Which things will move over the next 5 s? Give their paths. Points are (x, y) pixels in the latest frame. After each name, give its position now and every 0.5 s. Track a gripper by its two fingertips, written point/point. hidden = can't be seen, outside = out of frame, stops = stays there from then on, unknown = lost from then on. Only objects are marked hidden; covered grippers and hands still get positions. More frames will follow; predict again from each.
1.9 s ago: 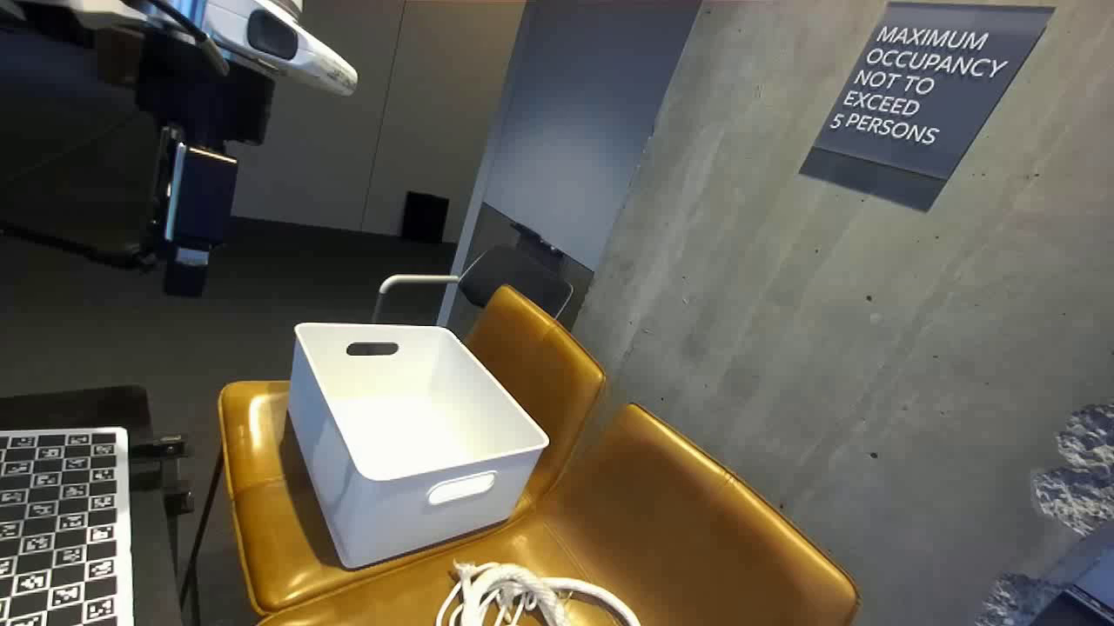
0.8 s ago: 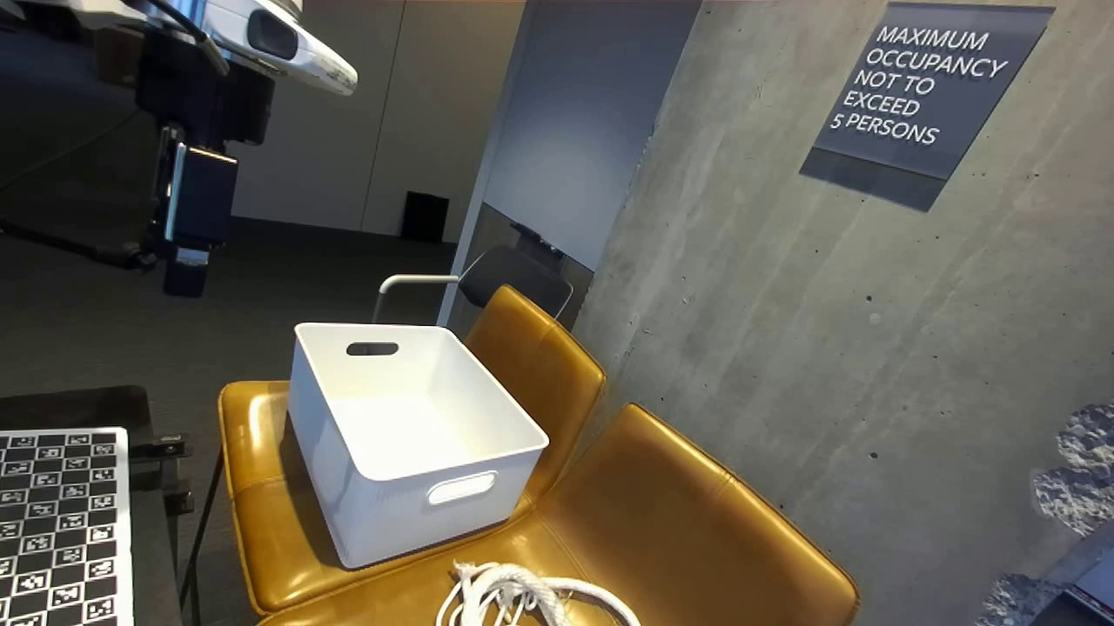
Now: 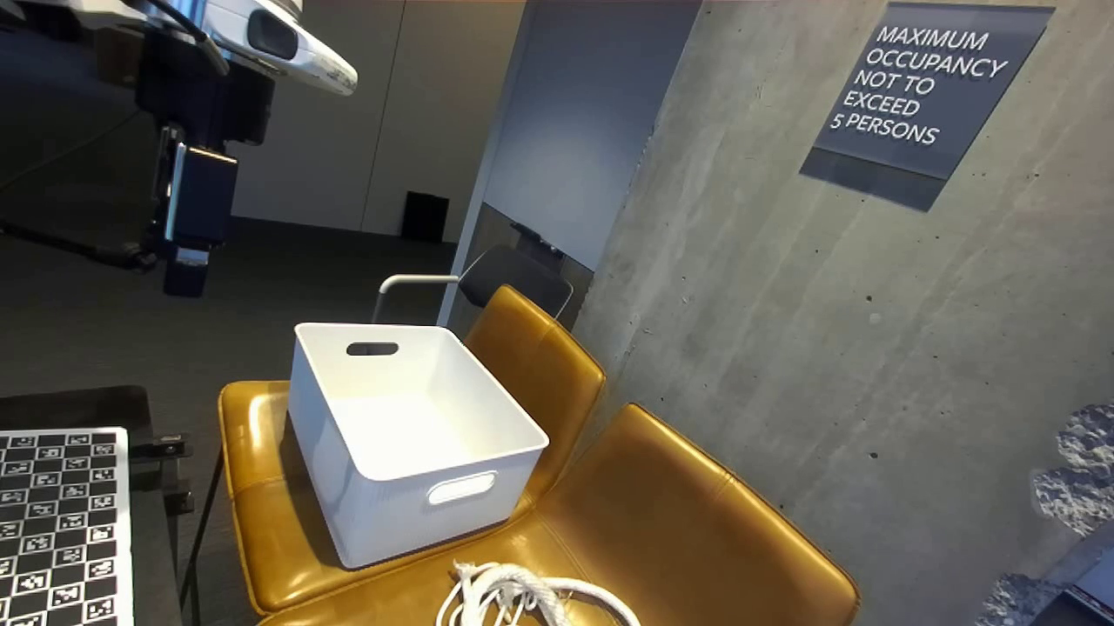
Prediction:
gripper: (185, 293)/(173, 262) (185, 293)/(173, 262) (185, 293)/(173, 262) (185, 293)/(173, 262) (185, 293)/(173, 262) (186, 294)/(174, 263) (315, 323)/(298, 291) (410, 333)/(389, 304) (510, 458)/(483, 405) (575, 531)/(541, 472) (554, 535)/(525, 485)

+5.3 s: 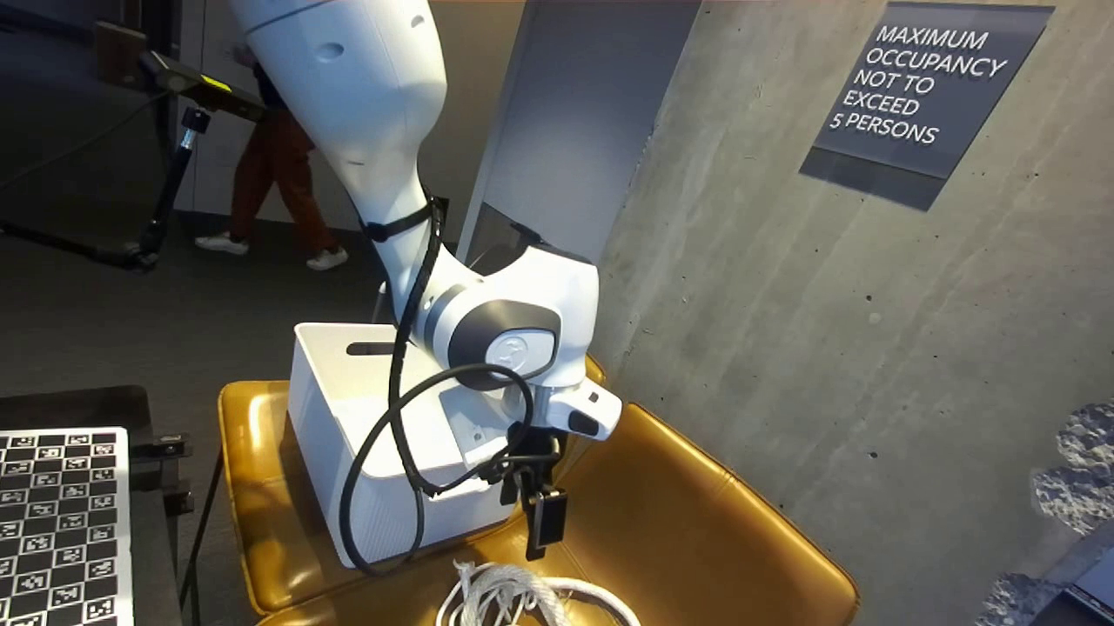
thick white rope: (512, 595) (512, 595) (512, 595) (512, 592) (516, 570) (519, 548) (538, 461) (570, 318) (470, 251) (428, 290) (415, 397)
gripper: (536, 555)/(510, 506) (550, 575)/(525, 525) (537, 595)/(515, 545) (521, 586)/(509, 558) (518, 576)/(515, 570) (526, 522)/(523, 517) (578, 409)/(573, 405) (585, 222)/(580, 220) (472, 127)/(468, 126) (430, 215)/(427, 213) (462, 247)/(455, 242)

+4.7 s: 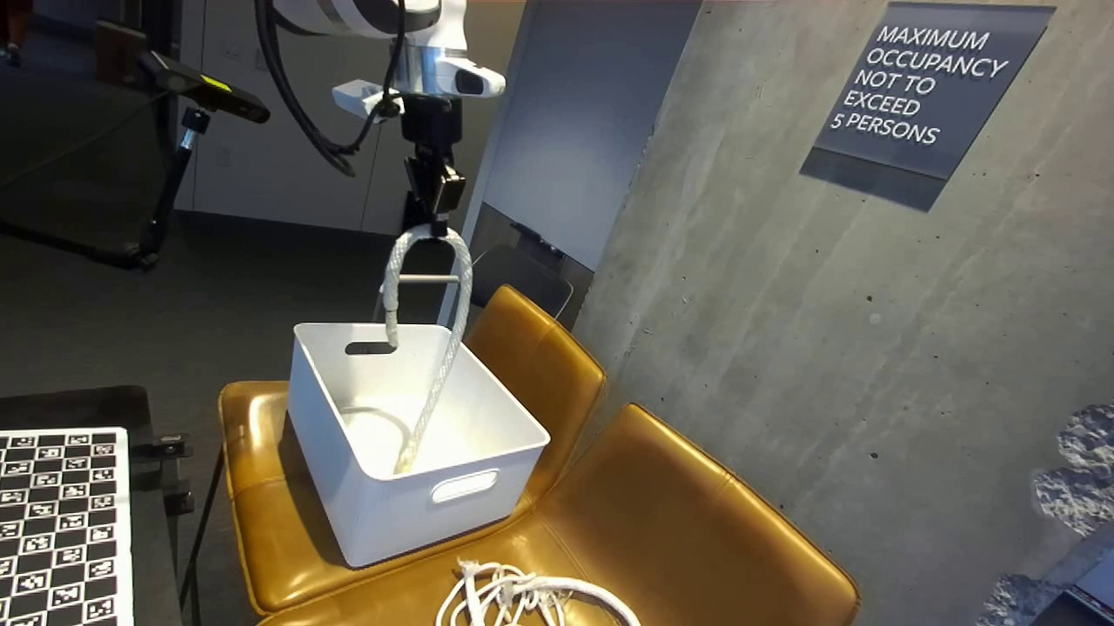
thick white rope: (430, 323) (407, 438) (404, 449) (404, 449) (404, 449) (404, 449) (404, 449) hidden hidden hidden (404, 449)
gripper: (442, 236)/(438, 234) (465, 268)/(452, 257) (493, 349)/(464, 319) (566, 493)/(517, 440) outside/(582, 567) outside outside outside outside outside outside

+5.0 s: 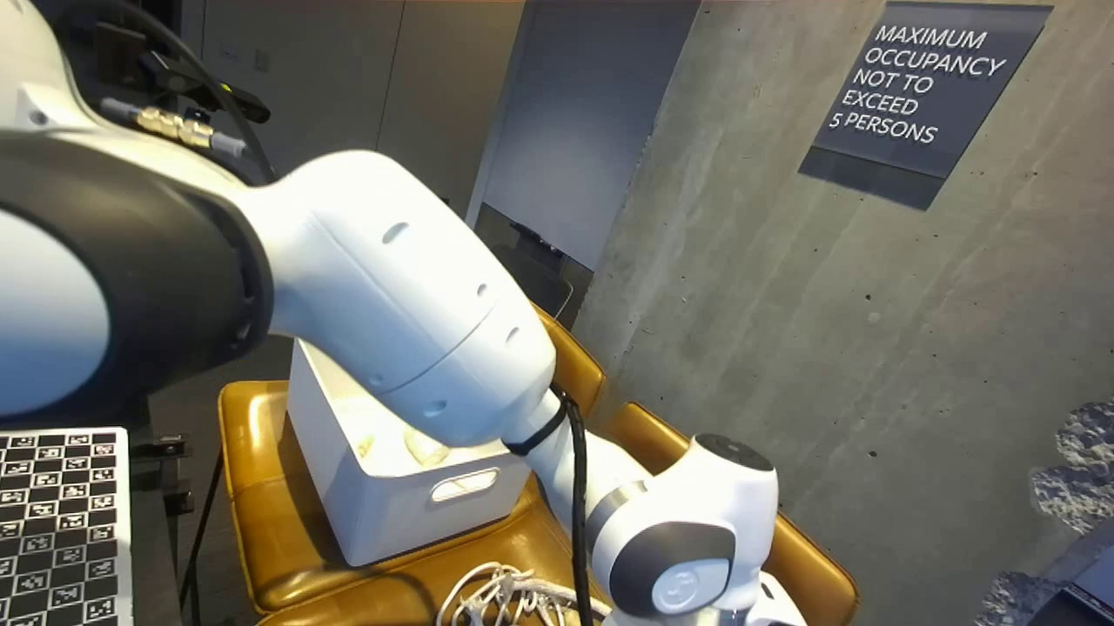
thick white rope: (578, 605) (625, 579) (623, 483) (551, 333) (450, 234) (357, 216) (393, 268) (409, 366) (416, 441) (418, 450) (418, 450)
gripper: outside (699, 578)/(699, 578) (679, 402)/(679, 402) (614, 270)/(614, 270) (499, 151)/(499, 151) (395, 154)/(395, 154) (428, 216)/(428, 216) (453, 237)/(450, 236) (476, 288)/(443, 277) (526, 350)/(466, 326) (540, 435)/(479, 400)

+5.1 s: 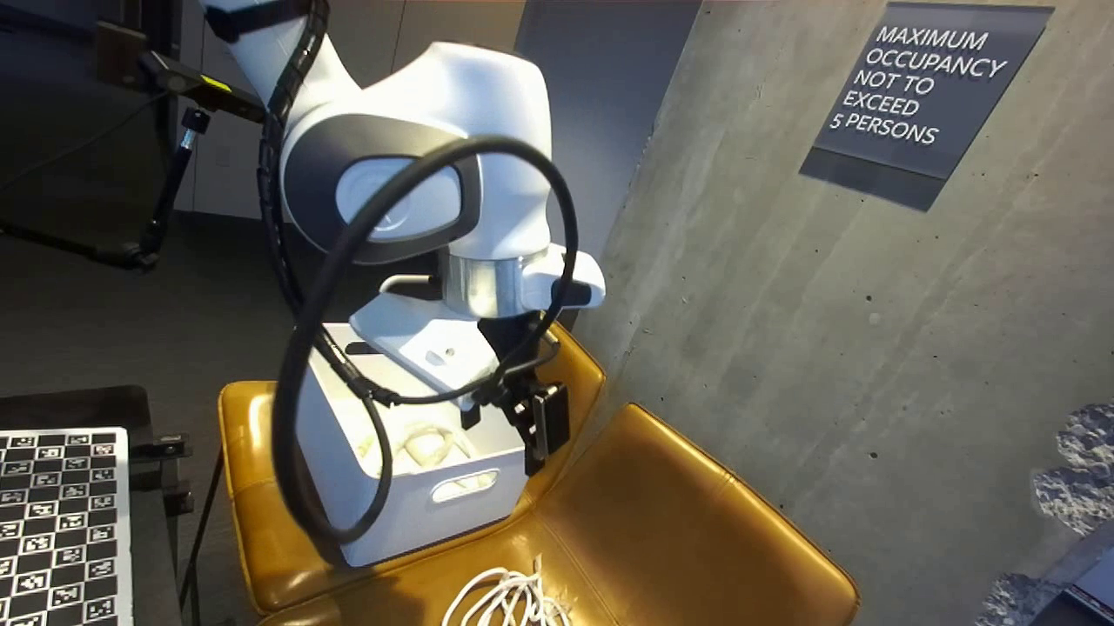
thin white cord with frayed ends: (538, 607) hidden hidden (538, 607) hidden hidden hidden hidden hidden (547, 557) (530, 444)
gripper: (535, 467)/(475, 427) (523, 602)/(466, 540) outside/(462, 623) outside outside outside outside outside outside (568, 487)/(568, 487) (575, 268)/(575, 268)

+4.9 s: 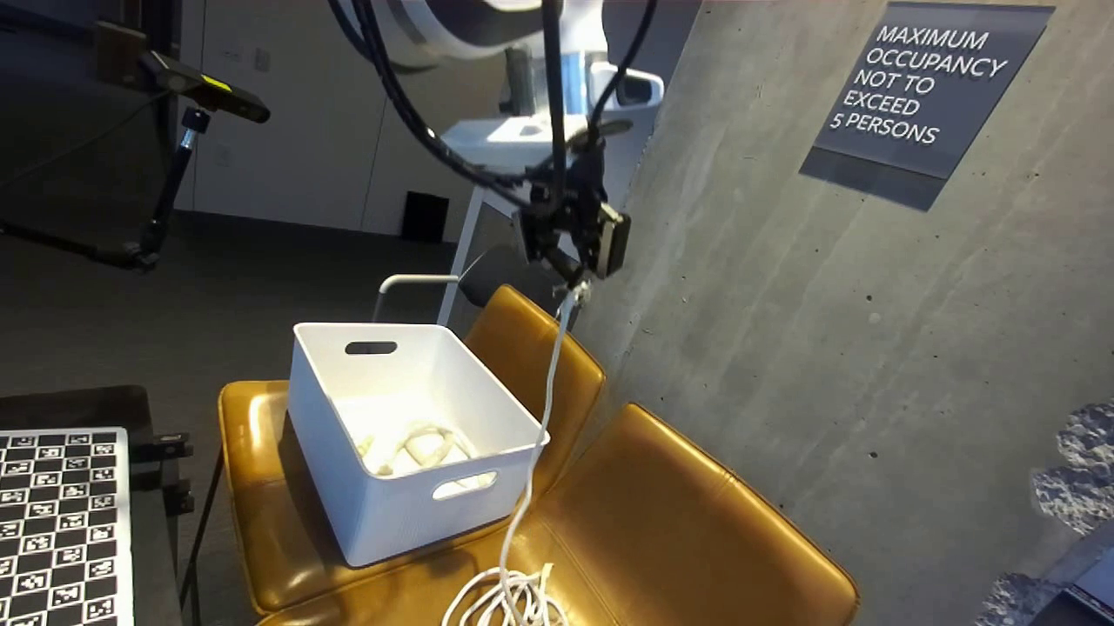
thin white cord with frayed ends: (534, 463) (502, 321) (451, 262) (397, 254) (425, 341) (411, 412) (400, 443) stops
gripper: (578, 296)/(578, 296) (529, 116)/(529, 116) (473, 62)/(473, 62) (469, 106)/(469, 106) (461, 239)/(461, 239) (459, 276)/(450, 275) (500, 325)/(462, 315) (570, 444)/(507, 416) (602, 583)/(529, 540) outside/(545, 618) outside

